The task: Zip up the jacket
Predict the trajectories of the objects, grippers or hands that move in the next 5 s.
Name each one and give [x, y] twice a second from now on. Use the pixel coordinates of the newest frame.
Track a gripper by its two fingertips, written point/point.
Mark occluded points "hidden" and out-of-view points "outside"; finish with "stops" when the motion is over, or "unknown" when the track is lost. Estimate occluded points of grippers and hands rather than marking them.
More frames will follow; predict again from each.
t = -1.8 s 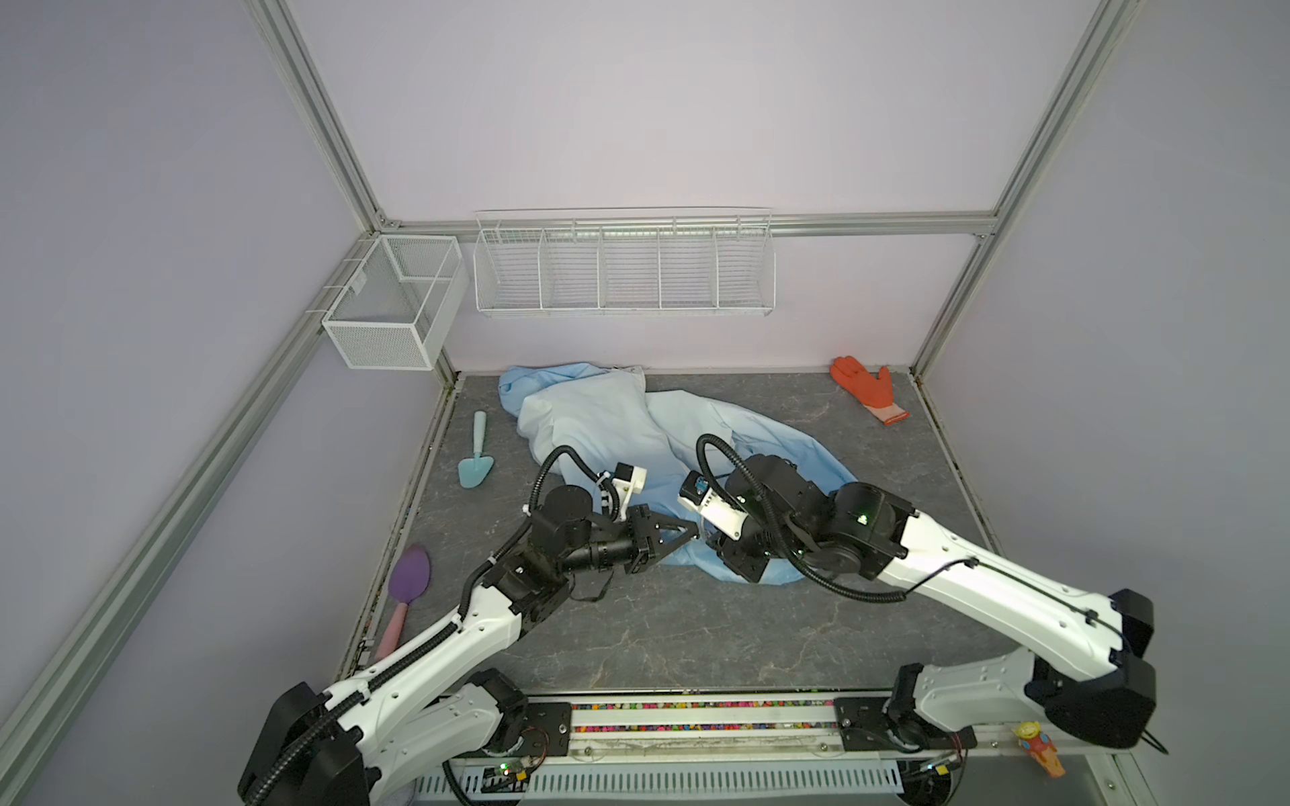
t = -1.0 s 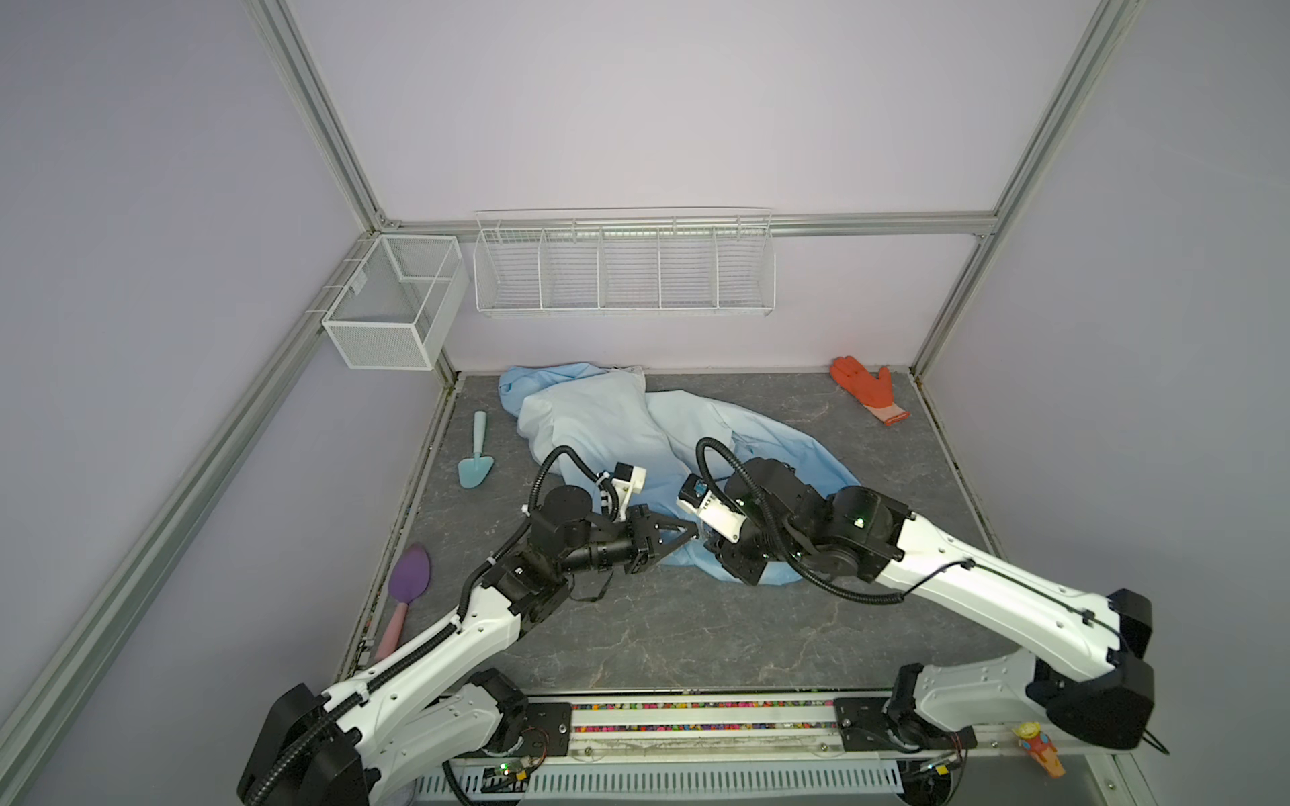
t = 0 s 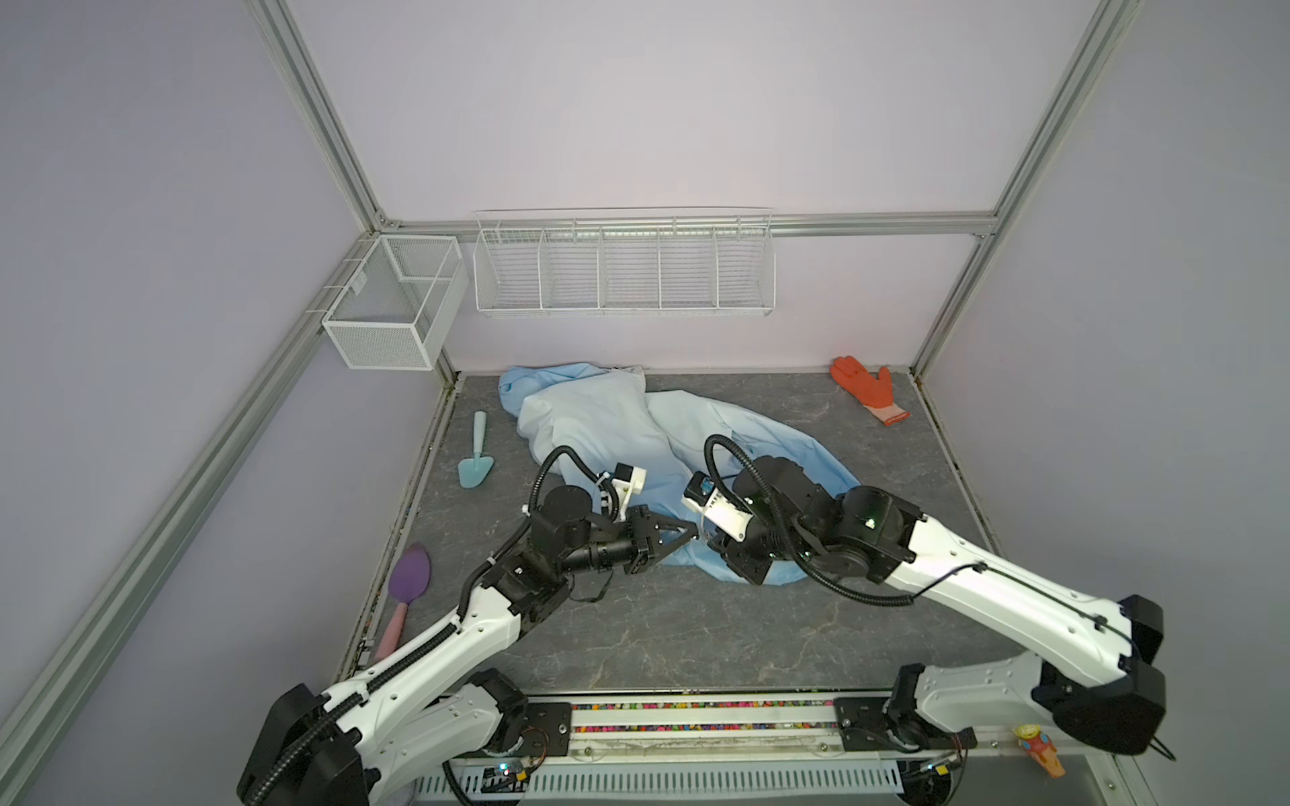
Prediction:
robot's left gripper: [694, 532]/[695, 531] [694, 532]/[695, 531] [695, 533]/[695, 532] [694, 535]/[696, 532] [688, 543]/[694, 535] [687, 546]/[688, 544] [679, 552]/[680, 551] [677, 562]/[678, 561] [667, 576]/[675, 559] [648, 636]/[656, 614] [647, 625]/[655, 604]
robot's right gripper: [711, 545]/[718, 531] [711, 544]/[717, 535] [713, 540]/[715, 537] [712, 539]/[714, 537] [704, 545]/[706, 542] [697, 549]/[698, 547] [689, 540]/[691, 537] [701, 521]/[703, 519] [702, 544]/[704, 542] [676, 583]/[678, 581] [665, 595]/[667, 593]

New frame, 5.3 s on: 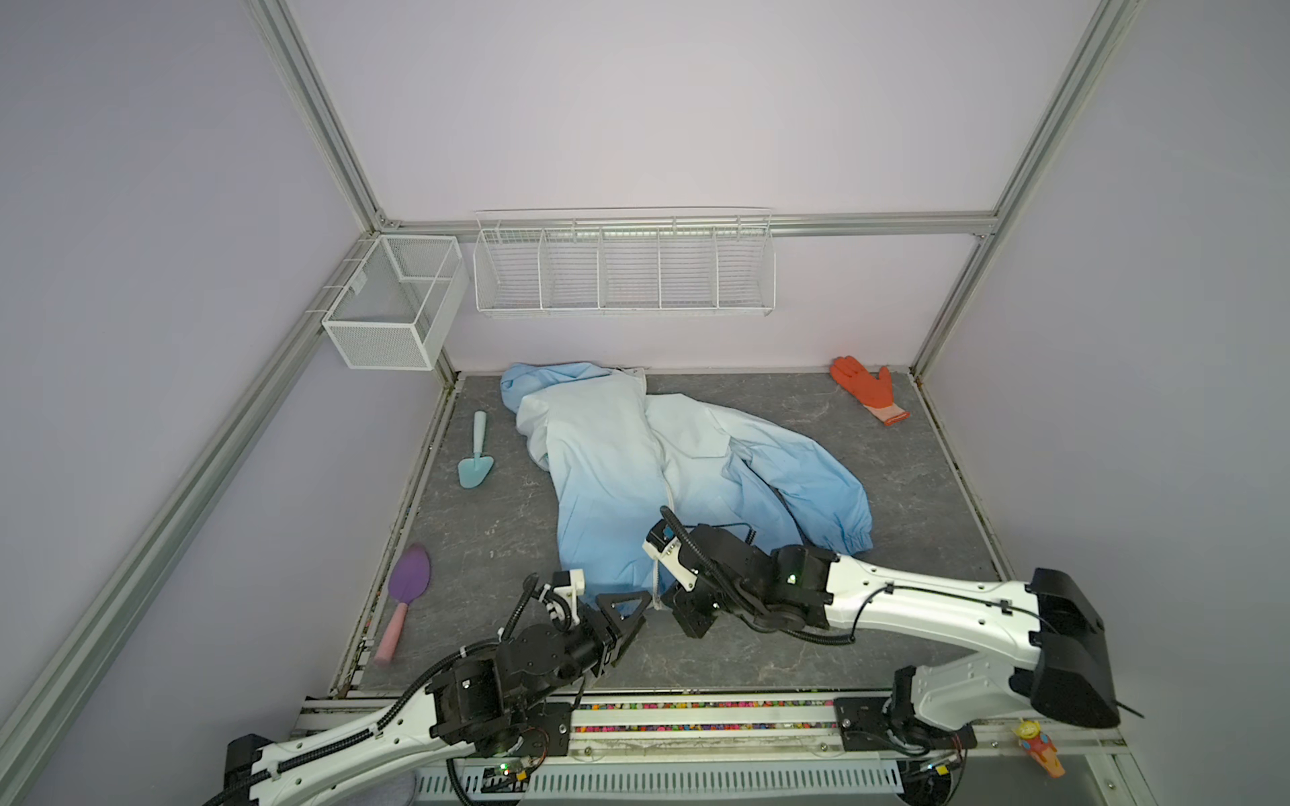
robot's left gripper: [643, 617]/[650, 597] [641, 615]/[647, 596] [640, 607]/[642, 598] [639, 602]/[639, 600] [640, 606]/[641, 605] [644, 606]/[644, 605] [658, 591]/[659, 591] [704, 554]/[705, 554] [698, 541]/[700, 542] [691, 525]/[693, 526] [694, 523]/[695, 524]
robot's right gripper: [662, 601]/[664, 599] [654, 606]/[656, 604] [649, 608]/[650, 606] [652, 610]/[653, 608] [654, 600]/[656, 598] [658, 594]/[662, 591] [704, 579]/[738, 576] [725, 569]/[739, 601] [713, 544]/[712, 582] [693, 525]/[681, 565] [713, 499]/[698, 530]

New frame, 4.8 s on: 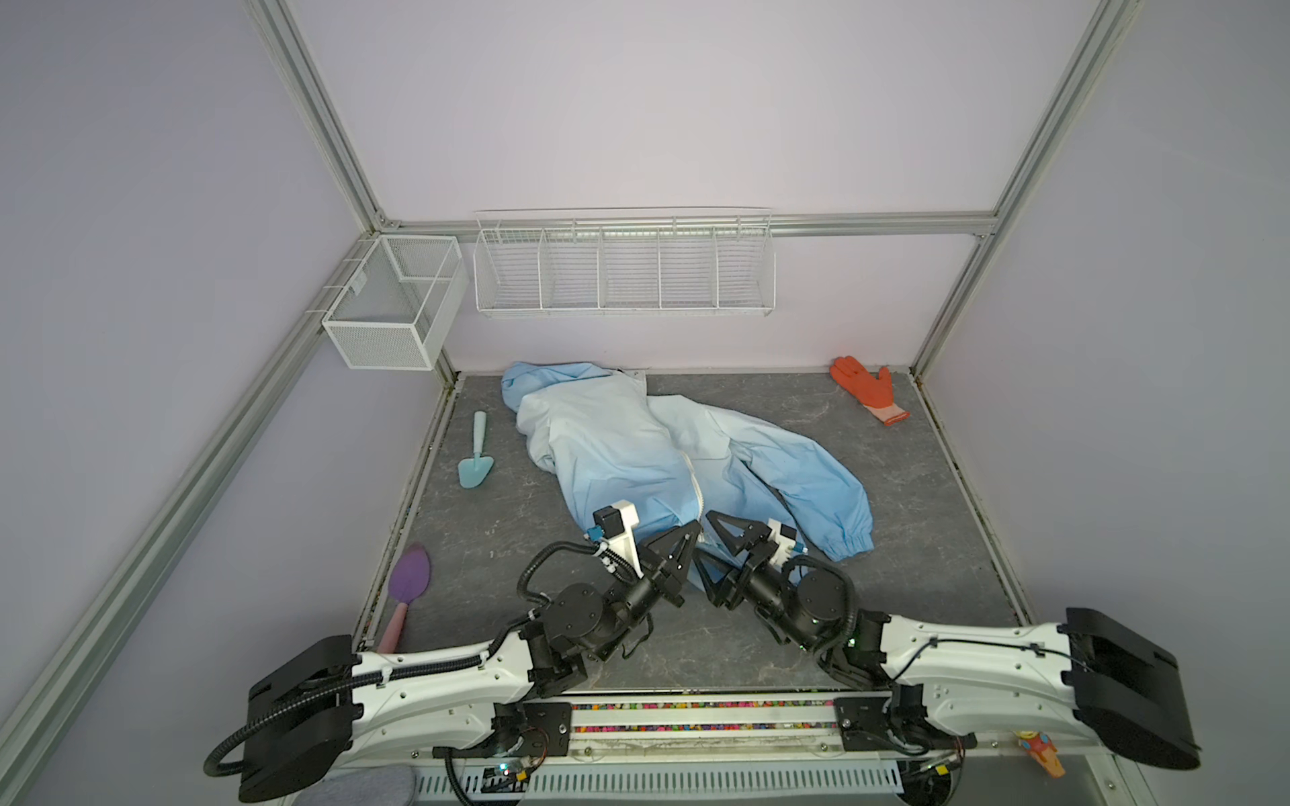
light blue jacket: [685, 476] [685, 478] [686, 478] [687, 480] [691, 484] [691, 484] [692, 485] [696, 492] stops
robot's left gripper: [695, 523]/[697, 524] [687, 521]/[688, 522] [677, 523]/[678, 524] [667, 527]/[679, 529] [676, 531]/[694, 533] [688, 530]/[690, 530] [682, 521]/[684, 521] [647, 512]/[648, 512] [659, 511]/[660, 511] [701, 504]/[702, 505] [688, 508]/[689, 508]
robot's right gripper: [708, 513]/[693, 550] [674, 488]/[659, 517] [676, 498]/[668, 509] [691, 508]/[690, 510] [702, 515]/[702, 517] [702, 516]/[701, 518] [698, 531]/[698, 532] [708, 504]/[709, 504] [704, 477]/[705, 476] [702, 466]/[703, 466] [704, 460]/[706, 460]

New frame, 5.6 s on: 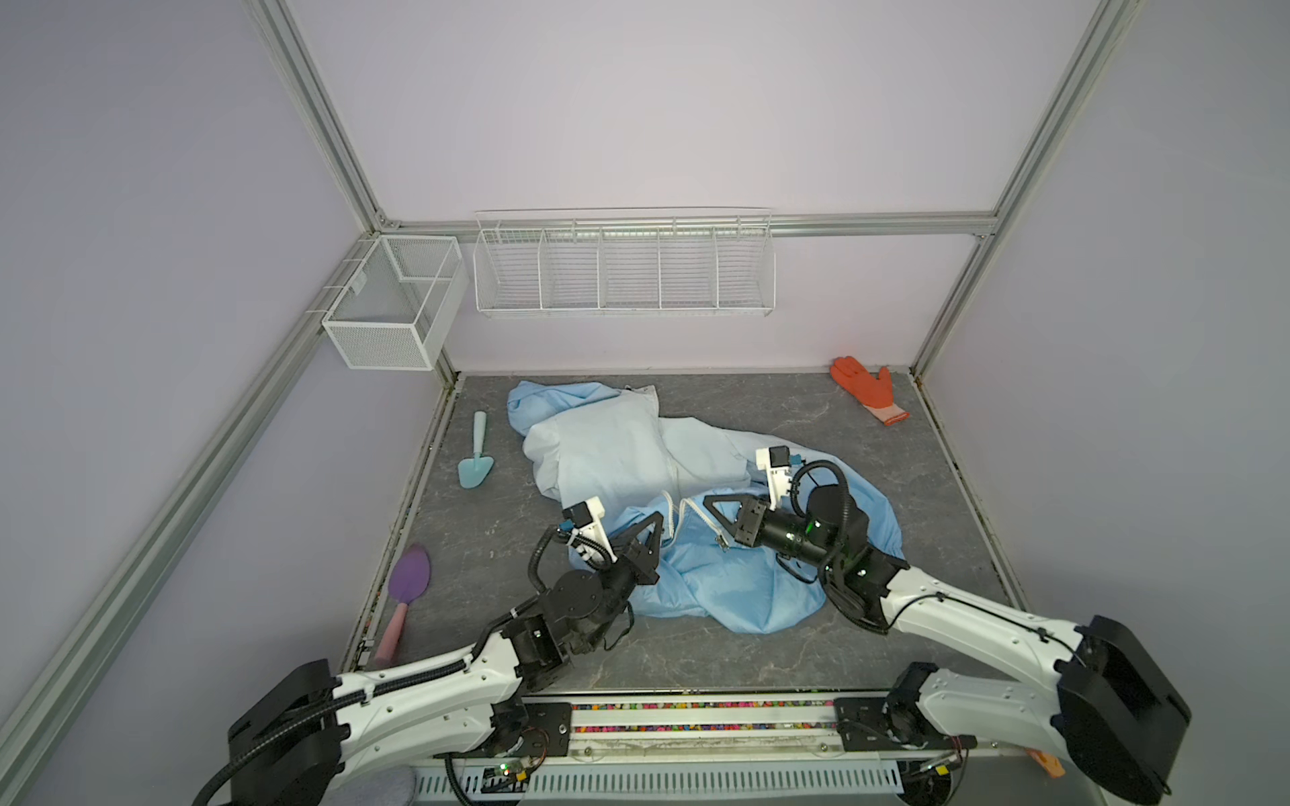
robot's left gripper: [657, 516]/[659, 515] [664, 550]/[665, 549] [665, 564]/[667, 564] [678, 560]/[680, 559] [676, 560]/[677, 560] [676, 560]/[678, 560] [677, 561]/[678, 561] [677, 561]/[678, 561] [676, 555]/[677, 555] [664, 487]/[666, 487] [646, 482]/[648, 482]
robot's right gripper: [704, 500]/[705, 500] [705, 563]/[706, 564] [689, 570]/[691, 571] [683, 559]/[702, 562] [693, 584]/[718, 585] [703, 601]/[723, 598] [704, 605]/[721, 602] [706, 606]/[718, 604] [707, 595]/[709, 595] [714, 535]/[716, 534] [712, 492]/[714, 492]

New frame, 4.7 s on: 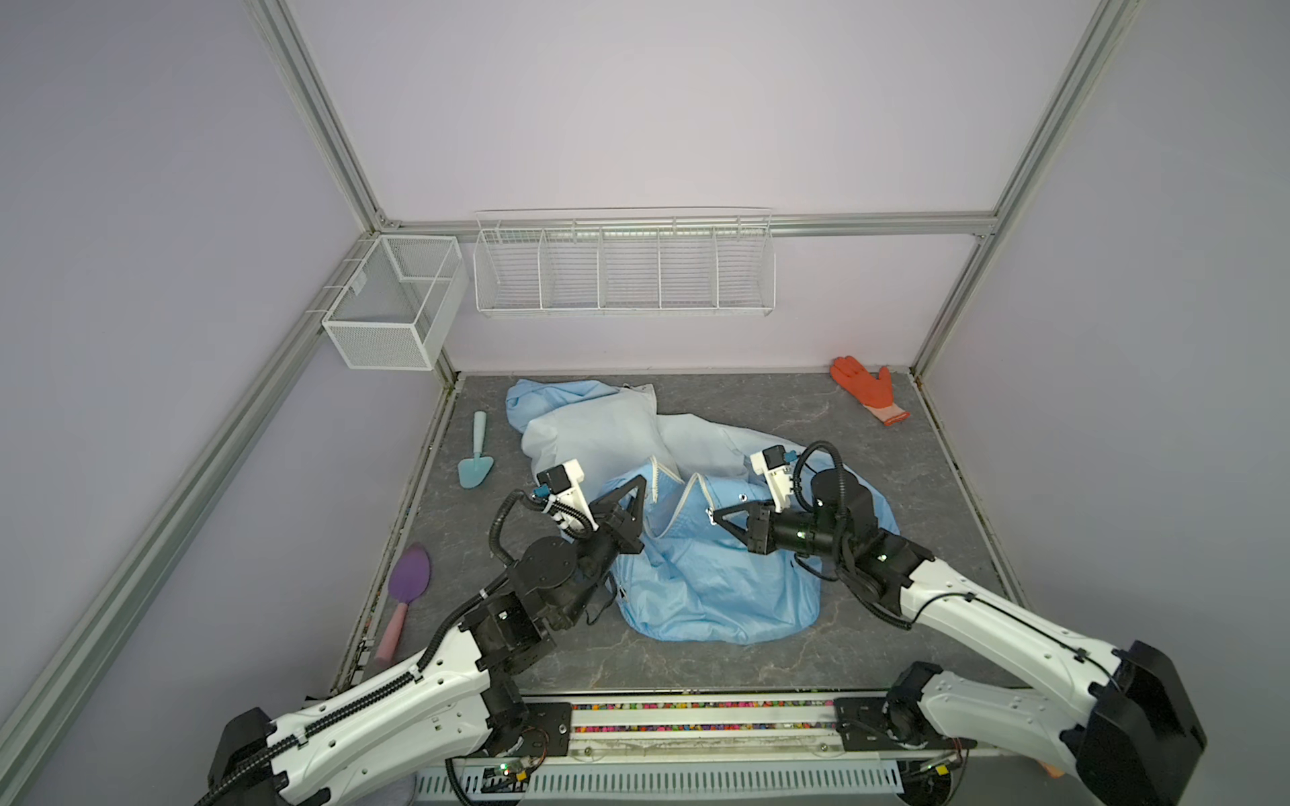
robot's left gripper: [641, 480]/[643, 480] [664, 469]/[666, 470] [691, 442]/[692, 443] [694, 418]/[696, 419] [698, 415]/[700, 416] [693, 412]/[695, 413] [698, 414]/[700, 414] [702, 416]/[704, 417] stops
robot's right gripper: [713, 515]/[715, 515] [717, 478]/[718, 478] [726, 451]/[727, 450] [722, 438]/[723, 438] [719, 439]/[719, 439] [719, 440]/[719, 440] [721, 439]/[721, 439] [724, 438]/[724, 437] [727, 433]/[727, 432] stops

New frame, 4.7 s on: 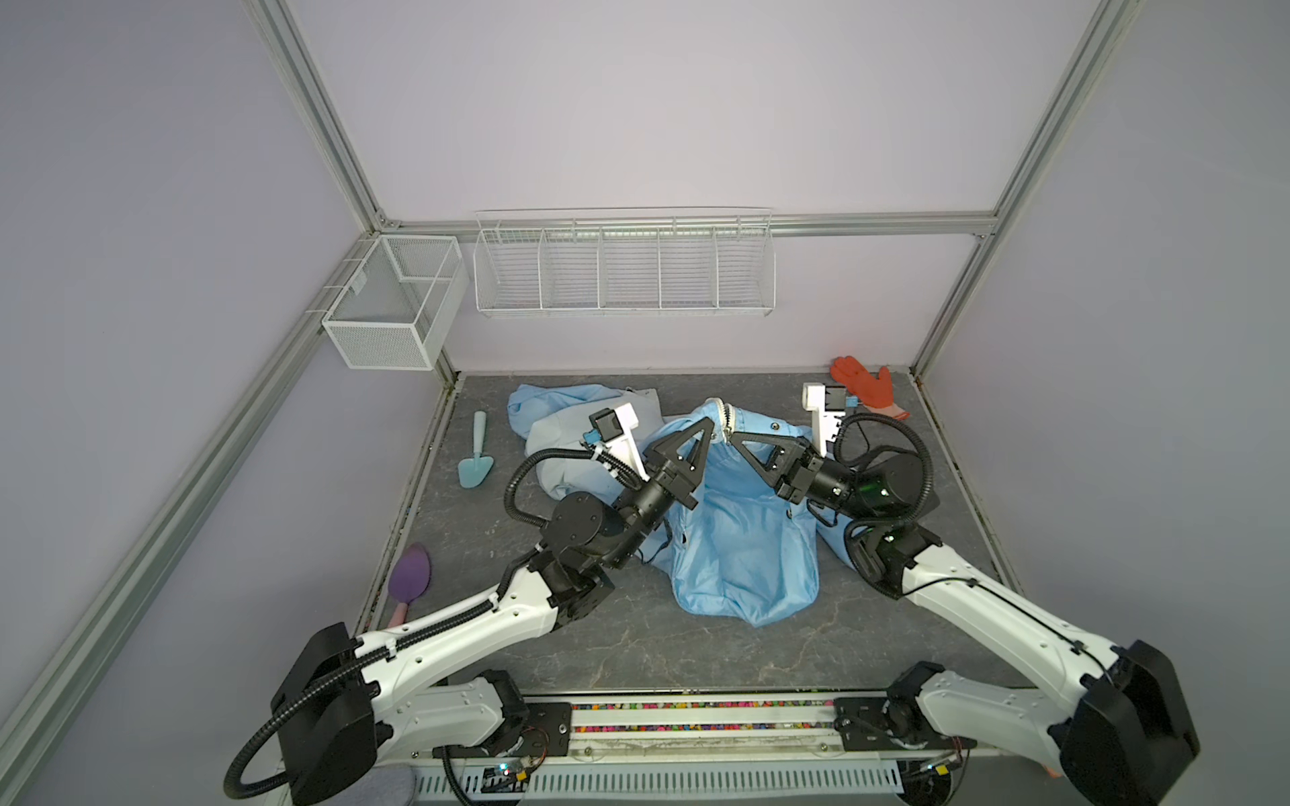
light blue jacket: [703, 492] [703, 492] [703, 492] [703, 490] [701, 490] [702, 492] [703, 495] [703, 502] [704, 508] [710, 512] [712, 520]
robot's left gripper: [709, 423]/[710, 423] [711, 422]/[713, 423] [710, 426]/[711, 426] [711, 427]/[720, 428] [706, 423]/[718, 422] [708, 419]/[715, 416] [712, 417]/[713, 417] [707, 441]/[708, 440] [686, 486]/[687, 485] stops
robot's right gripper: [732, 435]/[732, 434] [736, 430]/[735, 429] [734, 429]/[733, 428] [734, 418]/[734, 417] [732, 417]/[731, 416] [728, 425]/[728, 424] [731, 426]/[731, 425] [727, 440]/[728, 439] [738, 505]/[760, 503] [770, 519]/[792, 506] [783, 563]/[800, 543]

